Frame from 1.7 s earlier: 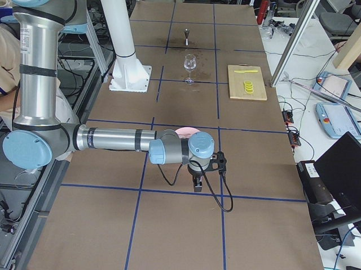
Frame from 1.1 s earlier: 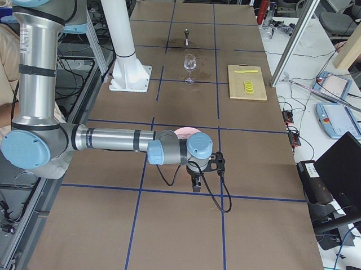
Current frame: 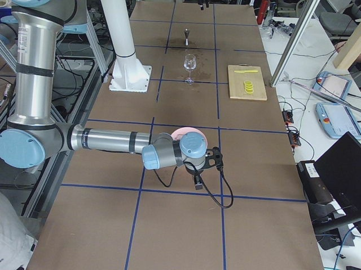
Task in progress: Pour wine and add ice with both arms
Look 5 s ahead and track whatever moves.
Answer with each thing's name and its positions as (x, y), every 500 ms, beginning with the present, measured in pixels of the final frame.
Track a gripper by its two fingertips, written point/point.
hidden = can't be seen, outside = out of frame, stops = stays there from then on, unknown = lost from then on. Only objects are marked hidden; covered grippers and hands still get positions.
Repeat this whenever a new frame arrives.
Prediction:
robot's left gripper: (206, 9)/(201, 11) (199, 25)/(194, 28) (192, 17)/(186, 19) (190, 20)/(184, 23) (187, 27)/(181, 31) (187, 33)/(182, 37) (188, 34)/(184, 39) (188, 33)/(184, 39) (188, 35)/(184, 40) (187, 37)/(183, 41) (187, 38)/(183, 42)

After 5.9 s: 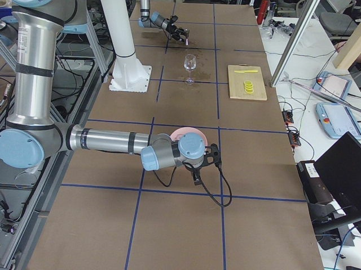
steel jigger: (187, 37) (187, 37) (187, 37) (187, 37) (187, 37) (188, 35) (189, 34) (191, 37) (193, 40) (193, 42) (193, 44)
robot's left gripper: (187, 38)/(183, 42) (188, 37)/(184, 42) (188, 37)/(184, 42) (188, 38)/(186, 41) (189, 38)/(186, 41) (189, 39)/(188, 41) (191, 36)/(191, 37) (194, 36)/(193, 37) (196, 42)/(195, 44) (197, 45)/(195, 48) (196, 48)/(195, 50)

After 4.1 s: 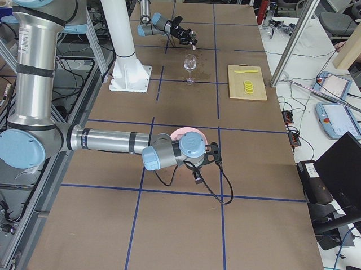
steel jigger: (193, 40) (193, 43) (193, 44) (193, 44) (194, 44) (194, 44) (195, 43) (196, 40) (194, 30) (193, 23) (192, 25)
robot's left gripper: (196, 43)/(195, 45) (196, 46)/(195, 48) (196, 48)/(195, 51) (197, 48)/(196, 51) (198, 46)/(196, 48) (199, 45)/(197, 48) (199, 45)/(198, 47) (201, 41)/(200, 44) (201, 33)/(200, 36) (197, 19)/(196, 22) (195, 18)/(194, 20)
robot's right gripper: (193, 159)/(197, 178) (192, 159)/(197, 178) (192, 160)/(196, 179) (191, 161)/(196, 180) (191, 161)/(196, 180) (191, 162)/(196, 180) (191, 163)/(195, 181) (194, 160)/(199, 179) (200, 154)/(204, 172) stops

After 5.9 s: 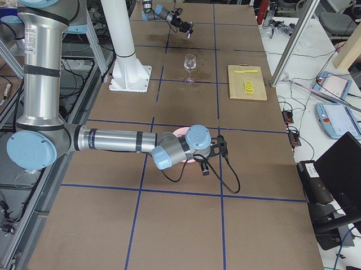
robot's left gripper: (192, 33)/(191, 34) (192, 35)/(191, 36) (192, 35)/(192, 37) (192, 36)/(191, 38) (192, 38)/(191, 39) (191, 38)/(191, 40) (192, 38)/(190, 40) (190, 37)/(186, 42) (185, 36)/(179, 41) (183, 32)/(175, 36) (192, 21)/(186, 25)
robot's right gripper: (200, 152)/(205, 170) (200, 152)/(204, 170) (200, 152)/(204, 170) (200, 152)/(204, 170) (200, 152)/(204, 170) (200, 152)/(204, 170) (199, 152)/(204, 170) (199, 152)/(204, 170) (199, 153)/(203, 171) (199, 152)/(203, 170) (199, 144)/(202, 161)

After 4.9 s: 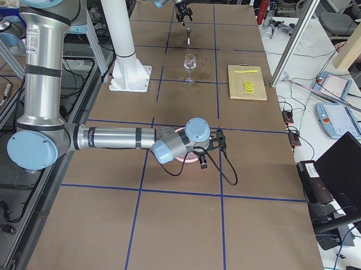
clear ice cube: hidden (187, 152) (187, 152) (187, 152) (187, 152) (187, 151) (188, 146) (190, 119) (191, 92) (191, 75) (190, 65)
robot's left gripper: (191, 22)/(184, 27) (201, 15)/(195, 20) (207, 10)/(204, 13) (209, 7)/(207, 11) stops
robot's right gripper: (199, 145)/(203, 163) (197, 136)/(200, 153) (194, 132)/(195, 147) (191, 133)/(190, 148) (187, 139)/(186, 152) (187, 142)/(186, 152) (188, 143)/(188, 147) (192, 126)/(192, 130) (195, 94)/(195, 98) (189, 59)/(188, 63) (186, 51)/(185, 54)

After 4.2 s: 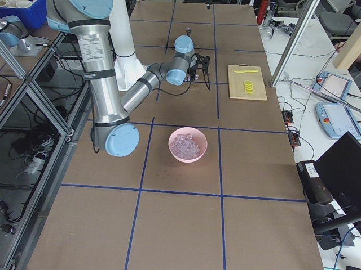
clear ice cube: (192, 81) (191, 71) (189, 61) (189, 53) (189, 59) (190, 65) stops
robot's left gripper: (209, 6)/(207, 10) (210, 6)/(207, 10) (210, 6)/(207, 10) (210, 6)/(207, 10) (210, 6)/(207, 10) (209, 7)/(207, 10) (209, 7)/(207, 11) (210, 6)/(207, 10) (210, 6)/(208, 10) (209, 5)/(204, 9) (202, 4)/(197, 8)
robot's right gripper: (194, 77)/(193, 81) (187, 54)/(186, 57) (186, 51)/(185, 54) (187, 52)/(186, 55) (188, 50)/(185, 57) (191, 59)/(189, 67) (197, 77)/(195, 85) (207, 99)/(205, 113) (213, 139)/(215, 156) (212, 157)/(215, 175) (212, 155)/(216, 174)

